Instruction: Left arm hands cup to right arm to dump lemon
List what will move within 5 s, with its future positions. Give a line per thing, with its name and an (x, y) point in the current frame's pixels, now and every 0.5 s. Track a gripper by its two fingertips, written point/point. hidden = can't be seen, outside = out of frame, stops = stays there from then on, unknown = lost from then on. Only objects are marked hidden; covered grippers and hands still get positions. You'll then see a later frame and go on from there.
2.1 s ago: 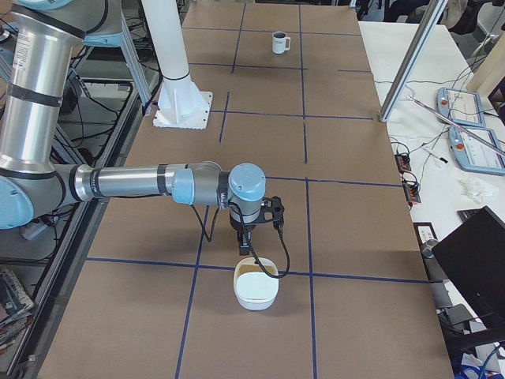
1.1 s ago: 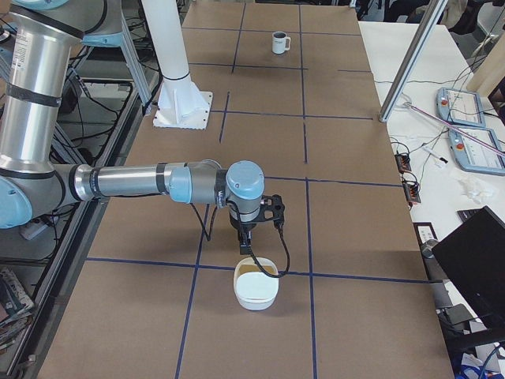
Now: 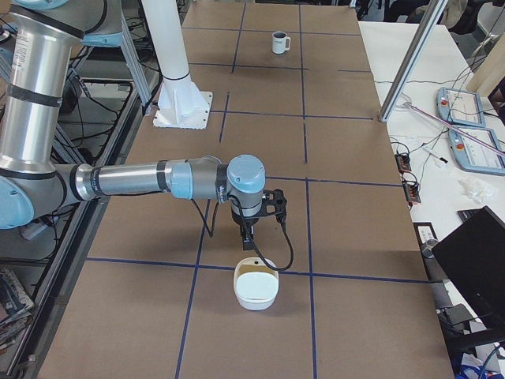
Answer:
white mug: (280, 43) (280, 43) (280, 43) (280, 43) (280, 43) (282, 45) (288, 48) (293, 53) (295, 60) (297, 67) (296, 71)
robot's left gripper: outside (273, 3)/(271, 9) (278, 19)/(277, 26) (280, 26)/(279, 34) (278, 32)/(277, 40) (278, 38)/(277, 40) (285, 41)/(285, 41) (290, 49)/(290, 49) (289, 58)/(290, 59) (294, 62)/(294, 62) (293, 64)/(293, 64)
robot's right gripper: (245, 218)/(247, 245) (246, 214)/(249, 241) (247, 210)/(250, 237) (246, 209)/(250, 236) (246, 209)/(250, 236) (247, 209)/(250, 236) (257, 193)/(263, 218) (290, 159)/(299, 181) (299, 127)/(305, 146) (289, 101)/(296, 116) (281, 81)/(288, 93)

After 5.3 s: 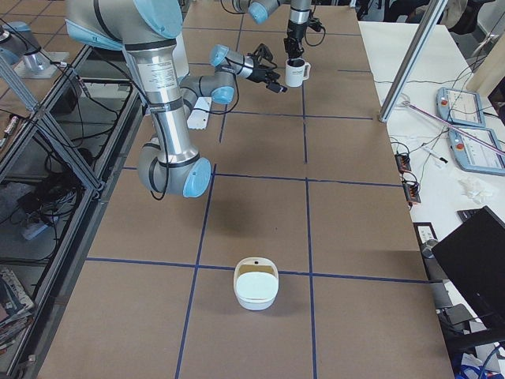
white mug: (296, 73) (292, 77) (287, 80) (283, 81) (281, 81) (279, 81) (279, 89) (278, 97) (277, 124) (277, 155) (276, 186)
robot's left gripper: (290, 67)/(291, 67) (286, 72)/(287, 72) (281, 73)/(281, 74) (277, 74)/(277, 75) (275, 73)/(275, 74) (274, 73)/(274, 73) (270, 66)/(275, 71) (277, 50)/(286, 56) stops
robot's right gripper: (280, 79)/(286, 90) (276, 77)/(282, 88) (275, 77)/(282, 88) (275, 77)/(282, 88) (275, 78)/(282, 89) (275, 79)/(281, 88) (274, 81)/(280, 89) (274, 93)/(280, 101) (277, 121)/(280, 132) (281, 145)/(279, 161) (278, 179)/(275, 199)

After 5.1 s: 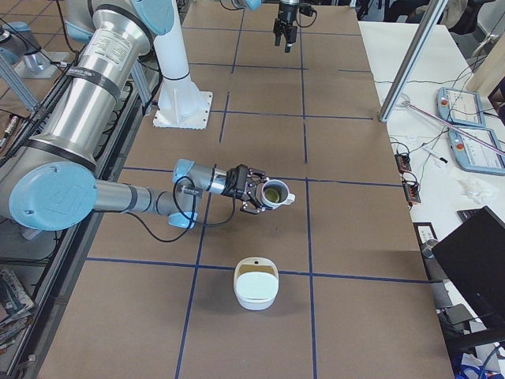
white mug: (276, 193) (267, 212) (258, 230) (254, 238) (255, 237) (256, 235) (253, 243) (253, 243) (269, 227) (285, 211) (304, 183)
yellow lemon: (271, 195) hidden hidden hidden hidden (253, 269) hidden hidden hidden hidden hidden
robot's right gripper: (275, 187)/(273, 208) (260, 218)/(257, 242) (253, 227)/(250, 250) (257, 227)/(253, 246) (263, 230)/(257, 242) (259, 231)/(253, 234) (257, 240)/(251, 237) (256, 244)/(249, 235) (263, 237)/(255, 232) (288, 203)/(279, 214) (311, 172)/(307, 193)

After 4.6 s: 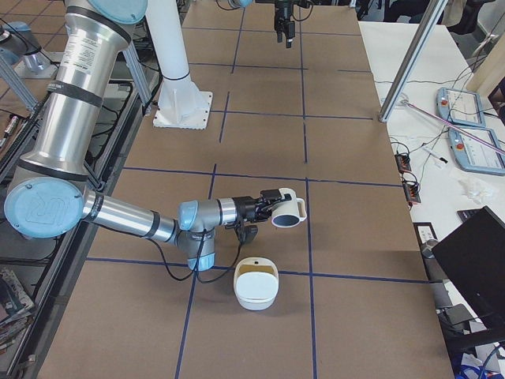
white mug: (287, 208) (307, 179) (325, 149) (316, 126) (308, 109) (301, 105) (294, 101) (290, 98) (286, 95) stops
robot's left gripper: (280, 45)/(289, 50) (282, 46)/(290, 51) (284, 50)/(292, 56) (289, 55)/(296, 62) (291, 57)/(297, 65) (294, 61)/(301, 71) (290, 67)/(295, 77) (283, 74)/(288, 84) (280, 77)/(284, 88) (281, 80)/(284, 89) (282, 84)/(282, 87)
robot's right gripper: (291, 199)/(282, 211) (313, 169)/(310, 191) (321, 143)/(323, 163) (314, 117)/(317, 132) (304, 106)/(308, 118) (298, 100)/(301, 111) (291, 99)/(295, 109) (288, 96)/(291, 106) (285, 94)/(288, 104) (282, 91)/(286, 101) (282, 91)/(285, 101)

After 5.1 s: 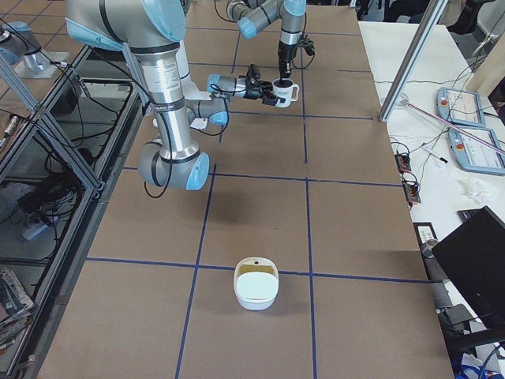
white mug: (283, 93) (286, 88) (288, 83) (290, 77) (286, 66) (286, 55) (285, 45) (285, 35) (283, 33) (281, 36) (279, 38)
robot's left gripper: (282, 85)/(282, 86) (282, 84)/(282, 85) (283, 81)/(283, 82) (289, 68)/(289, 69) (283, 60)/(283, 61) (281, 60)/(282, 60) (282, 45)/(282, 46) (285, 29)/(285, 30) (282, 28)/(282, 29) (280, 32)/(280, 33) (278, 33)/(278, 34)
robot's right gripper: (282, 91)/(285, 101) (278, 92)/(282, 103) (276, 98)/(280, 108) (276, 100)/(280, 110) (281, 100)/(286, 111) (294, 111)/(299, 123) (302, 136)/(309, 151) (295, 170)/(304, 190) (282, 178)/(288, 202) (278, 177)/(284, 201) (277, 176)/(283, 200)

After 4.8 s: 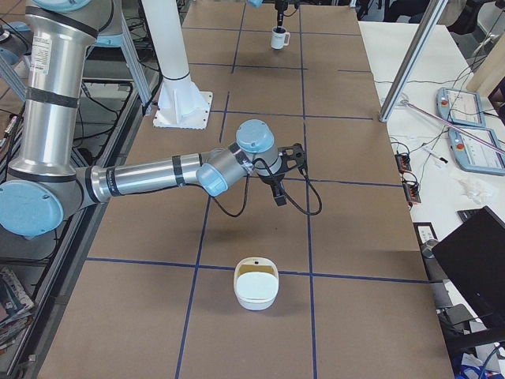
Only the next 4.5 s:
robot's left gripper: (278, 33)/(278, 34) (278, 34)/(278, 34) (281, 27)/(280, 32) (287, 5)/(285, 11) outside/(281, 1) outside/(277, 1) outside outside stops
robot's right gripper: (277, 177)/(283, 201) (277, 176)/(283, 200) (273, 181)/(279, 205) (254, 204)/(259, 229) (241, 222)/(244, 249) (238, 225)/(240, 252) stops

